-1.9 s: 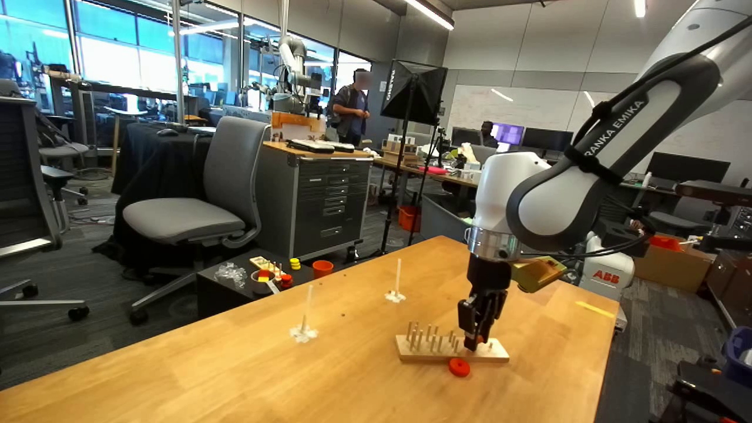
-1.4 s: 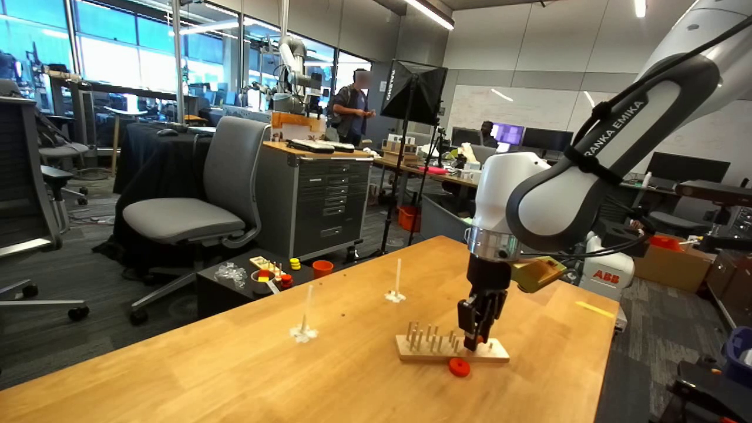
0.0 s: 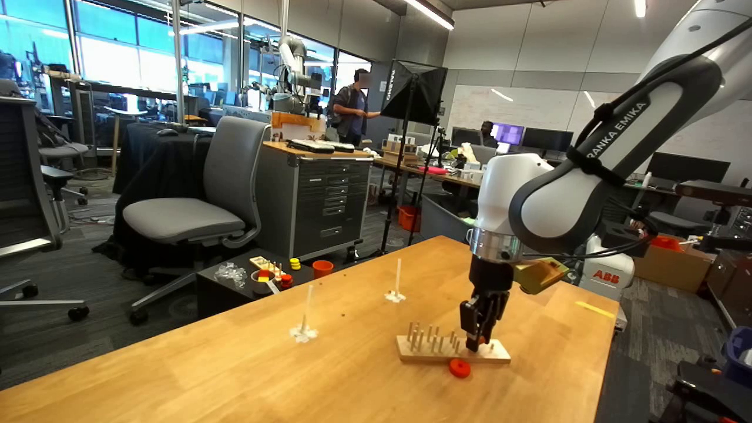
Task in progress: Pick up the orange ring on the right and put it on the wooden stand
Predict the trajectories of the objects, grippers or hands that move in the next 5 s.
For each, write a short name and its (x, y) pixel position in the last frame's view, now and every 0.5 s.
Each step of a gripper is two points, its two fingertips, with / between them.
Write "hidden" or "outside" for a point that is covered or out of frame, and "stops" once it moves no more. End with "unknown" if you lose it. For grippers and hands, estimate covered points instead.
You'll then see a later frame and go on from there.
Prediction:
orange ring: (476, 340) (482, 344) (488, 349) (495, 355) (504, 363) stops
orange ring: (459, 368) (462, 372) (464, 376) (467, 381) stops
wooden peg stand: (451, 348) (457, 351) (462, 355) (469, 360) (475, 365) stops
gripper: (482, 342)/(472, 349) (486, 344)/(476, 352) (493, 349)/(484, 357) (501, 356)/(492, 365) (511, 362)/(504, 372) stops

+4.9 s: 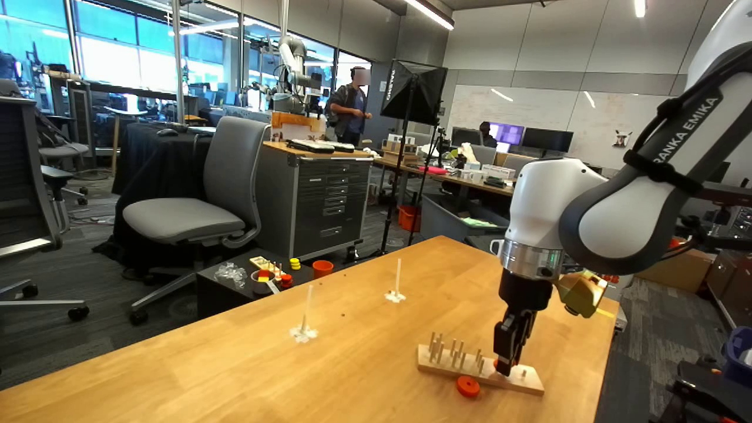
gripper: (511, 363)/(503, 373) (511, 366)/(504, 377) (514, 364)/(503, 380) (520, 358)/(504, 382) (527, 358)/(514, 382) (535, 350)/(524, 376) (545, 341)/(537, 367) (564, 340)/(559, 365) (570, 343)/(567, 363) stops

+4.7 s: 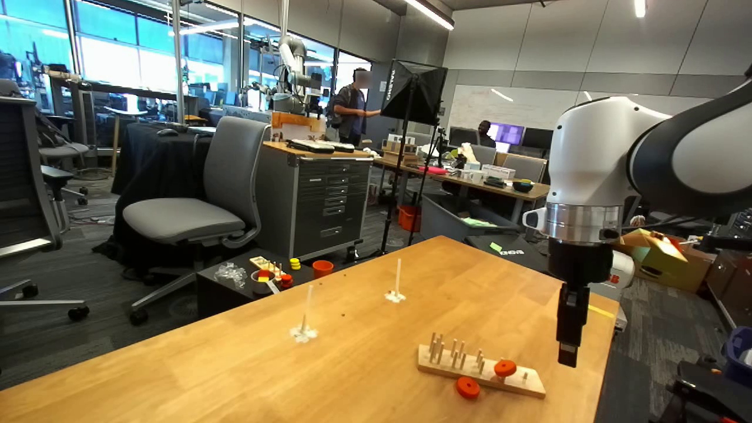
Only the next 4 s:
gripper: (570, 343)/(567, 363) (567, 339)/(562, 364) (555, 341)/(547, 374) (529, 343)/(515, 375) (517, 358)/(501, 392) (511, 361)/(494, 395) (513, 367)/(496, 402) stops

